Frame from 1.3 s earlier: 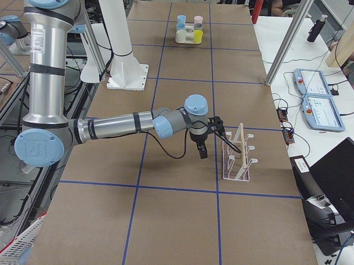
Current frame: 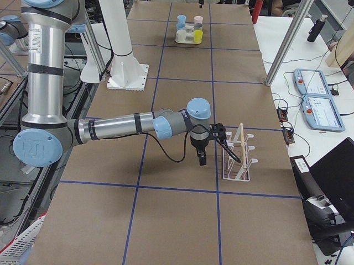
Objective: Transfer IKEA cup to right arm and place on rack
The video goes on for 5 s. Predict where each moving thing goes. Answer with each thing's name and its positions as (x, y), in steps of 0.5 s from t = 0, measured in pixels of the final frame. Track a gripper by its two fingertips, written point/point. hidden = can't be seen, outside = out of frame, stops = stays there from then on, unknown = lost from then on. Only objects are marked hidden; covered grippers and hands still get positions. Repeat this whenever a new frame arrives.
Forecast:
pink cup: (199, 20) (199, 20) (199, 19) (199, 19) (203, 15) (208, 11) (208, 10) (204, 12) (200, 14) (196, 14) (193, 13)
robot's left gripper: (200, 7)/(198, 10) (198, 14)/(196, 19) (196, 20)/(195, 22) (197, 19)/(197, 19) (205, 9)/(205, 9) (208, 6)/(208, 6) (203, 14)/(204, 14) (198, 19)/(198, 19) (196, 21)/(196, 21) (190, 17)/(190, 17) (187, 15)/(187, 15)
robot's right gripper: (199, 148)/(202, 164) (198, 149)/(202, 165) (199, 150)/(204, 166) (199, 142)/(205, 157) (198, 125)/(204, 138) (200, 95)/(203, 108) (200, 58)/(200, 73) (191, 34)/(190, 49) (188, 21)/(187, 36) (188, 12)/(187, 26) (186, 9)/(185, 23)

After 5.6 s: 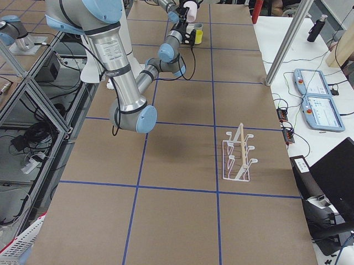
pink cup: (190, 11) (189, 11) (188, 12) (194, 23) (201, 38) (209, 53) (215, 81) (220, 109) (225, 131) (226, 134) (227, 137)
robot's left gripper: (184, 15)/(184, 15) (182, 16)/(183, 15) (182, 16)/(182, 16) (180, 17)/(184, 14) (181, 21)/(192, 11) (189, 30)/(196, 20) (196, 36)/(203, 27) (201, 39)/(207, 31) stops
robot's right gripper: (188, 8)/(187, 22) (189, 9)/(188, 23) (189, 9)/(188, 23) (190, 11)/(189, 21) (193, 18)/(193, 28) (208, 49)/(209, 60) (230, 79)/(233, 89) (229, 110)/(235, 120) (225, 122)/(231, 132) (227, 126)/(233, 136) (228, 129)/(233, 138)

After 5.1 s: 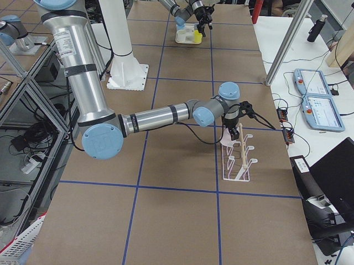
light blue cup: (181, 20) (181, 20) (181, 20) (181, 20) (181, 20) (182, 19) (183, 17) (183, 15) (185, 13) (190, 11) (195, 9)
robot's left gripper: (204, 37)/(209, 30) (210, 32)/(215, 28) (204, 24)/(207, 25) (195, 15)/(195, 18) (182, 10)/(181, 14) (181, 12)/(180, 16) (181, 17)/(180, 20) (178, 21)/(178, 21) (184, 10)/(184, 10) (192, 5)/(192, 5) (196, 9)/(196, 9)
robot's right gripper: (228, 129)/(233, 139) (227, 127)/(234, 140) (225, 120)/(232, 133) (221, 115)/(228, 128) (219, 114)/(225, 128) (218, 114)/(224, 127) (217, 113)/(224, 126) (217, 110)/(223, 123) (219, 99)/(224, 113) (216, 80)/(218, 94) (204, 53)/(203, 68)

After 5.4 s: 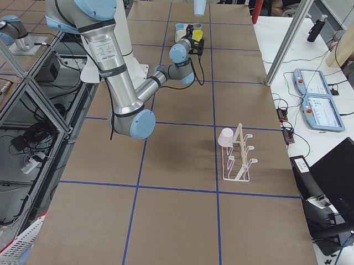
light blue cup: (200, 7) (198, 7) (196, 6) (193, 5) (191, 5) (189, 4) (188, 4) (188, 6) (202, 36) (216, 66) (229, 96)
robot's left gripper: (197, 9)/(197, 9) (195, 10)/(195, 10) (192, 9)/(193, 8) (187, 9)/(187, 8) (184, 8)/(185, 8) (183, 8)/(183, 8) (182, 8)/(183, 7) (180, 10)/(187, 1) (189, 16)/(198, 5) (197, 19)/(205, 9) (203, 21)/(209, 12)
robot's right gripper: (192, 29)/(190, 45) (185, 15)/(183, 29) (189, 2)/(186, 17) outside/(187, 14) outside/(188, 14) outside/(188, 13) (190, 0)/(189, 11) outside/(189, 11) (197, 17)/(195, 28) (216, 56)/(215, 69) (229, 88)/(229, 101)

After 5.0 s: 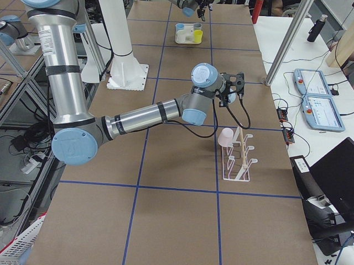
light blue cup: (230, 96) (230, 112) (231, 128) (231, 141) (231, 142) (231, 143) (230, 145) (229, 148) stops
robot's left gripper: (203, 21)/(209, 12) (213, 20)/(216, 14) (216, 20)/(218, 17) (216, 20)/(218, 18) (216, 20)/(218, 18) (216, 20)/(218, 18) (216, 20)/(218, 18) (216, 20)/(218, 17) (216, 19)/(218, 16) (219, 11)/(220, 10) (212, 7)/(212, 9)
robot's right gripper: (229, 89)/(229, 102) (230, 117)/(232, 129) (232, 126)/(236, 138) (233, 132)/(237, 143) (234, 133)/(238, 144) (234, 135)/(238, 146) (233, 137)/(237, 148) (234, 142)/(239, 153) (235, 140)/(240, 152) (232, 135)/(238, 150) (229, 127)/(233, 142)

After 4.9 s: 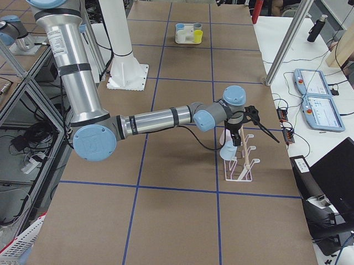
grey cup: (198, 28) (198, 28) (198, 28) (198, 27) (199, 25) (201, 21) (203, 18) (200, 16) (187, 19) (182, 19) (180, 17)
robot's left gripper: (216, 6)/(216, 8) (201, 16)/(201, 19) (196, 22)/(197, 25) (195, 25)/(196, 27) (196, 24)/(196, 24) (200, 13)/(200, 13) (202, 11)/(202, 11) (198, 18)/(198, 18) (185, 23)/(185, 23) (175, 21)/(176, 21) (175, 20)/(175, 20)
robot's right gripper: (230, 129)/(235, 144) (227, 124)/(231, 139) (226, 123)/(230, 139) (225, 123)/(228, 139) (225, 119)/(228, 134) (222, 99)/(224, 113) (214, 71)/(214, 87) (201, 48)/(199, 64) (190, 30)/(188, 45) (183, 20)/(182, 34) (179, 15)/(178, 30)

